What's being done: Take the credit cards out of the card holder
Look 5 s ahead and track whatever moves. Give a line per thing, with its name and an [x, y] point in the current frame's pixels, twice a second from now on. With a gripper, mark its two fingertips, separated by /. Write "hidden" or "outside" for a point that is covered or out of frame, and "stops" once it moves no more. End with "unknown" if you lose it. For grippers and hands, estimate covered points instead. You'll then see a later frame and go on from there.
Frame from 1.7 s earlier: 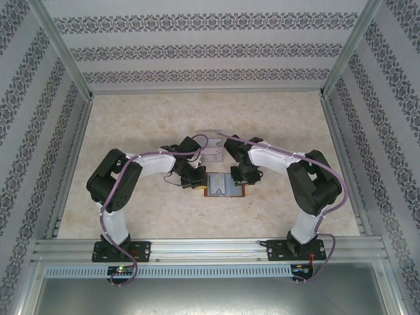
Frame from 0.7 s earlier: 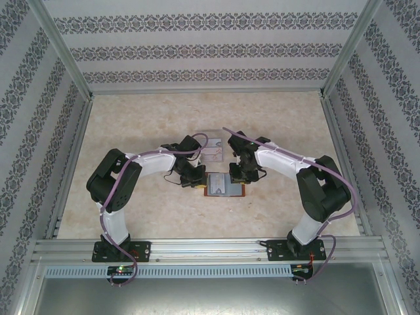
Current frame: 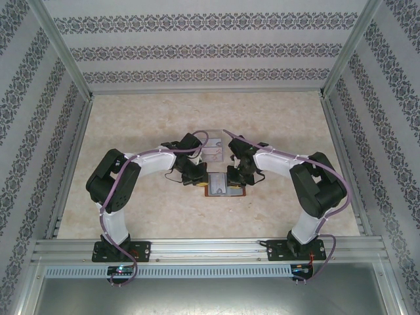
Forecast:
white patterned credit card: [219, 184] [219, 184] [219, 184] [219, 184] [220, 184] [220, 184] [220, 184] [220, 184] [220, 184] [224, 183] [229, 183]
robot's right gripper: [230, 186]/[233, 186] [227, 181]/[230, 182] [222, 179]/[224, 180] [221, 181]/[224, 182] [223, 181]/[226, 182] [225, 178]/[228, 179] [224, 180]/[227, 181] [223, 181]/[227, 183] [224, 181]/[225, 182] [231, 180]/[231, 180] [236, 181]/[237, 181]

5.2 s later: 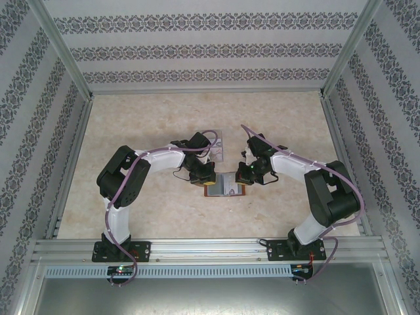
white patterned credit card: [230, 184] [232, 184] [230, 183] [230, 183] [231, 180] [234, 178] [235, 173] [228, 158] [219, 145] [212, 139] [211, 140]
robot's left gripper: [214, 183]/[214, 183] [214, 183]/[214, 183] [214, 183]/[214, 183] [214, 183]/[214, 183] [213, 180]/[213, 180] [206, 178]/[206, 178] [197, 178]/[197, 178] [190, 181]/[190, 181] [188, 181]/[188, 181] stops
robot's right gripper: [237, 182]/[238, 182] [237, 181]/[238, 181] [231, 180]/[234, 181] [232, 179]/[233, 180] [233, 177]/[234, 178] [232, 172]/[232, 172] [233, 173]/[234, 173] [226, 156]/[226, 156] [217, 142]/[217, 142] [212, 136]/[212, 136] [211, 138]/[211, 137]

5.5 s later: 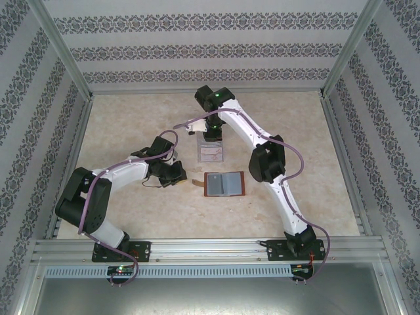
robot's left gripper: [185, 180]/[186, 179] [185, 180]/[186, 180] [184, 180]/[185, 180] [187, 179]/[187, 178] [190, 174]/[191, 173] [198, 166]/[199, 165] [206, 174]/[208, 174] [208, 187]/[208, 187] stops
robot's right gripper: [210, 140]/[210, 140] [211, 144]/[211, 141] [212, 141]/[212, 137] [211, 133]/[212, 130] [216, 135]/[217, 135] [215, 150]/[218, 150] [220, 163]/[223, 164] [222, 174]/[225, 174] [218, 176]/[220, 177] [212, 182]/[212, 183] [211, 184]/[212, 185]

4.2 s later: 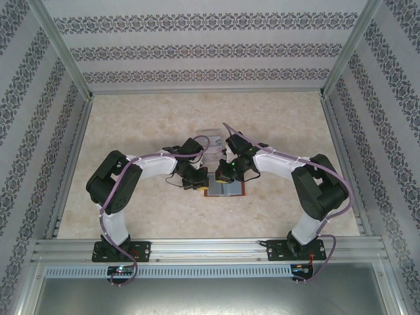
robot's left gripper: [207, 188]/[207, 188] [207, 188]/[207, 188] [207, 188]/[207, 188] [207, 188]/[207, 188] [211, 185]/[211, 185] [213, 186]/[213, 186] [213, 186]/[213, 186] [214, 185]/[214, 185] [216, 179]/[216, 179] [225, 177]/[225, 177] [228, 181]/[228, 181]
robot's right gripper: [217, 180]/[217, 180] [211, 184]/[211, 184] [213, 184]/[214, 184] [216, 184]/[219, 185] [217, 185]/[220, 186] [219, 186]/[221, 186] [226, 185]/[230, 185] [230, 180]/[235, 181] [235, 180]/[239, 180] [239, 178]/[243, 179] [244, 180]/[248, 180]

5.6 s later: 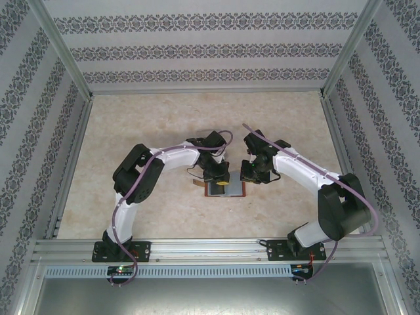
robot's left gripper: [227, 184]/[227, 184] [229, 185]/[229, 185] [229, 184]/[229, 184] [223, 179]/[223, 179] [217, 183]/[217, 183] [215, 184]/[215, 184] [215, 184]/[215, 184] [214, 184]/[214, 184] [214, 184]/[214, 184] [217, 183]/[217, 183] [217, 185]/[217, 185]
robot's right gripper: [244, 180]/[248, 181] [244, 180]/[248, 181] [236, 183]/[239, 184] [231, 183]/[233, 184] [226, 184]/[227, 185] [221, 182]/[224, 183] [220, 182]/[224, 184] [223, 182]/[227, 183] [225, 182]/[229, 183] stops

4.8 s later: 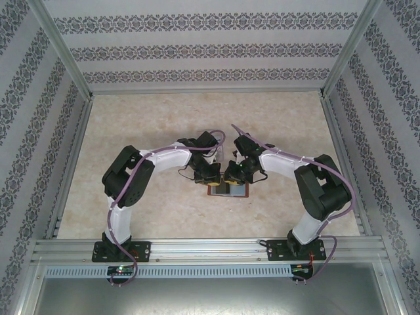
black credit card: [222, 184] [222, 184] [222, 184] [223, 184] [227, 184] [232, 184] [234, 184] [232, 183] [234, 183] [236, 183] [236, 179]
robot's right gripper: [226, 181]/[230, 182] [227, 182]/[231, 183] [226, 183]/[229, 184] [227, 183]/[228, 183] [234, 182]/[234, 182] [239, 183]/[239, 183] [240, 182]/[241, 182] [233, 180]/[236, 181] [233, 181]/[234, 181] [240, 180]/[240, 181] [239, 178]/[239, 178]

